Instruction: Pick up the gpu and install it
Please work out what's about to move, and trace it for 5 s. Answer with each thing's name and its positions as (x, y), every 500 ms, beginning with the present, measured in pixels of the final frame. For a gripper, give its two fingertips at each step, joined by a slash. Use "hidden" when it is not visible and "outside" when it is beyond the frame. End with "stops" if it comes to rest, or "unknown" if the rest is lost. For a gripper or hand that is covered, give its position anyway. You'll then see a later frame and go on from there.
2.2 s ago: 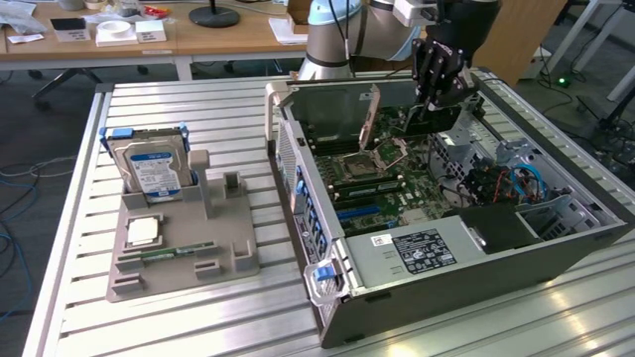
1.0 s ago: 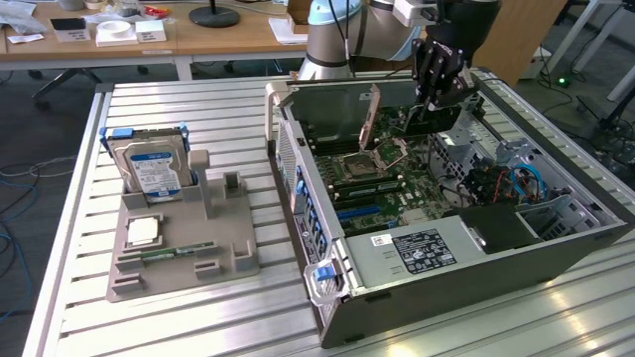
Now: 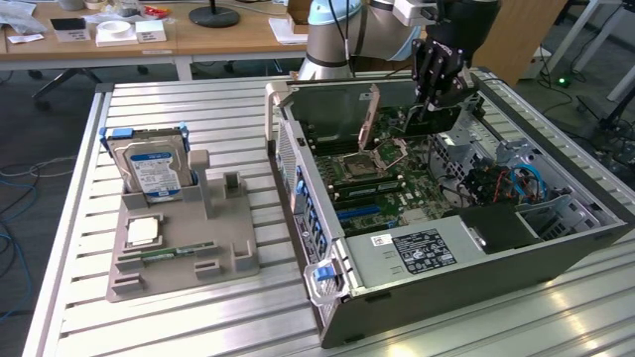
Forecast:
gripper: (419, 113)/(424, 120) (419, 113)/(424, 120) (418, 113)/(423, 120) (417, 115)/(422, 122) (416, 116)/(421, 123) (414, 117)/(419, 124) (413, 118)/(418, 125) (413, 120)/(418, 127) stops

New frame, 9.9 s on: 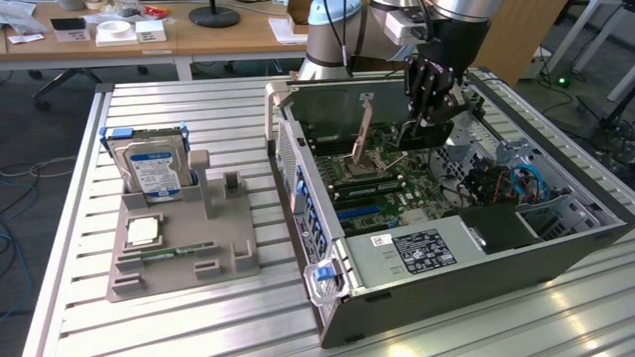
graphics card with metal bracket: (401, 137) (400, 138) (399, 139) (399, 140) (398, 142) (397, 143) (396, 145) (396, 147) (394, 149) (393, 152) (392, 155)
gripper: (412, 128)/(417, 135) (411, 129)/(416, 136) (410, 130)/(415, 137) (411, 132)/(415, 138) (411, 132)/(415, 139) (411, 134)/(416, 141) (409, 137)/(414, 144) (407, 139)/(412, 146) (406, 141)/(411, 147) (404, 144)/(409, 150) (403, 145)/(408, 152)

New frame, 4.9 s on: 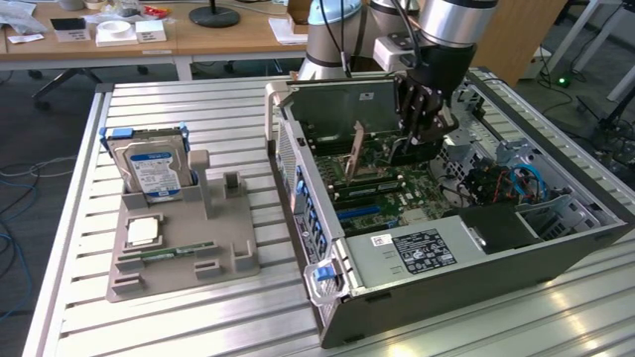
graphics card with metal bracket: (392, 155) (391, 156) (391, 156) (391, 157) (391, 157) (391, 157) (390, 158) (389, 161) (388, 163) (387, 166) (386, 168)
gripper: (403, 145)/(408, 152) (403, 146)/(408, 153) (402, 147)/(407, 153) (402, 147)/(407, 153) (402, 147)/(407, 154) (402, 147)/(407, 154) (402, 148)/(407, 155) (403, 151)/(407, 158) (401, 154)/(406, 161) (399, 158)/(404, 165) (398, 161)/(402, 168)

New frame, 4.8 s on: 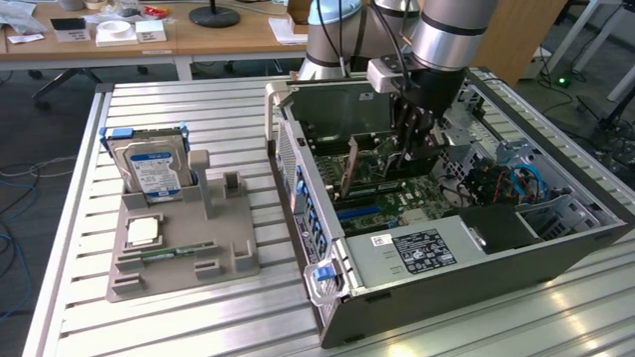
graphics card with metal bracket: (386, 168) (385, 169) (384, 170) (384, 171) (383, 173) (381, 174) (380, 177) (378, 178) (377, 179) stops
gripper: (398, 160)/(402, 167) (397, 163)/(401, 170) (397, 163)/(401, 170) (396, 164)/(401, 171) (395, 165)/(400, 172) (393, 166)/(398, 173) (392, 169)/(396, 176) (390, 171)/(394, 178) (388, 172)/(392, 179) (386, 174)/(390, 181) (384, 175)/(388, 183)

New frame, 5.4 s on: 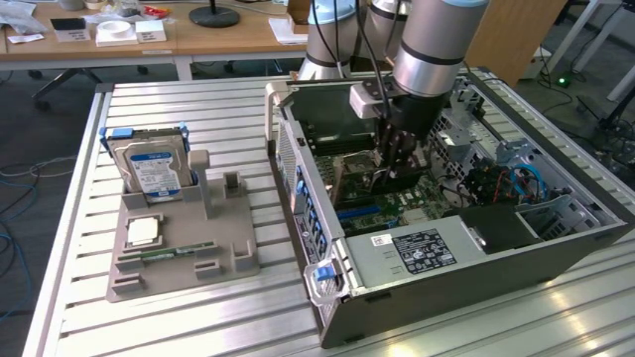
graphics card with metal bracket: (372, 182) (370, 184) (368, 185) (367, 187) (366, 188) (365, 189) (363, 190) (361, 190) stops
gripper: (383, 176)/(388, 183) (381, 176)/(385, 184) (379, 179)/(383, 186) (377, 180)/(381, 188) (377, 182)/(381, 189) (376, 183)/(380, 190) (374, 183)/(378, 191) (372, 184)/(376, 191) stops

